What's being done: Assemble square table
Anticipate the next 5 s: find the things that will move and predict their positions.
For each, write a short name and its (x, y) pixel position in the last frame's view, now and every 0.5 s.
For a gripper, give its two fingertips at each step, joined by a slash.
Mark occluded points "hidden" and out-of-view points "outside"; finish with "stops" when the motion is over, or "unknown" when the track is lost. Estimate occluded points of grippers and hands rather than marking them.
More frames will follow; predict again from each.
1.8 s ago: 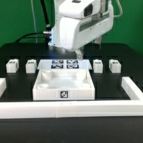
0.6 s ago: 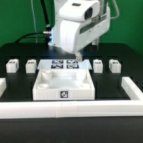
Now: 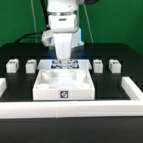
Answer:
white square tabletop: (64, 84) (64, 84) (64, 85) (64, 85) (64, 85) (84, 89) (101, 91) stops
gripper: (65, 67)/(64, 59) (60, 70)/(59, 62) (61, 79)/(61, 71) (61, 76)/(61, 74) (60, 75)/(60, 75) (75, 79)/(75, 78) (92, 83)/(92, 82) (92, 84)/(91, 81) (93, 87)/(90, 78) (93, 87)/(90, 78) (104, 68)/(109, 61)

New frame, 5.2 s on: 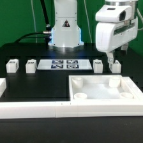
white table leg: (115, 66) (115, 66) (115, 66) (115, 66) (115, 66) (115, 66) (115, 66) (115, 66) (116, 59) (118, 46) (121, 42)
gripper: (111, 62)/(120, 57) (111, 62)/(126, 58) (113, 60)/(132, 58) (112, 62)/(130, 60) (111, 61)/(129, 61) (112, 65)/(130, 64) (107, 66)/(124, 65) (111, 66)/(119, 65) (112, 65)/(119, 65) (108, 41)/(116, 40) (109, 43)/(118, 42)

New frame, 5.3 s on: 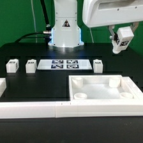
white table leg: (122, 40) (123, 43) (130, 50) (126, 59) (130, 72) (130, 77) (129, 80) (127, 81) (125, 81) stops
gripper: (114, 40)/(124, 38) (116, 42)/(126, 41) (122, 48)/(133, 47) (120, 55)/(130, 54) (122, 70)/(133, 69) (122, 77)/(132, 75) (121, 80)/(132, 78) (121, 80)/(132, 79) (114, 81)/(138, 78) (114, 81)/(138, 78) (110, 73)/(134, 70)

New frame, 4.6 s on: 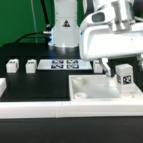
white table leg: (125, 81) (125, 81) (127, 80) (128, 80) (126, 80) (127, 80) (127, 81) (127, 81) (127, 81) stops
gripper: (114, 78)/(138, 75) (111, 74)/(135, 70) (118, 76)/(142, 71) (122, 75)/(135, 73) (121, 76)/(133, 76) (121, 79)/(131, 81) (123, 77)/(138, 80) (118, 79)/outside (115, 77)/(140, 73) (121, 76)/(133, 75) (122, 78)/(134, 79)

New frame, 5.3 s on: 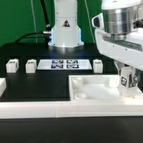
gripper: (124, 77)/(133, 80) (123, 76)/(136, 82) (119, 77)/outside (124, 78)/outside (125, 77)/(139, 78) (120, 77)/(130, 80) (122, 77)/(130, 80) (118, 79)/outside (116, 80)/outside (122, 80)/(135, 80) (120, 80)/(130, 82)

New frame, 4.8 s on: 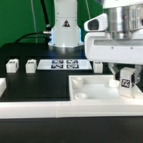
gripper: (121, 80)/(133, 81) (120, 80)/(126, 83) (121, 78)/(137, 82) (115, 79)/outside (120, 80)/(142, 79) (120, 80)/(133, 81) (120, 79)/(125, 82) (121, 79)/(122, 83) (123, 78)/(122, 83) (125, 73)/(135, 82) (122, 77)/(140, 86)

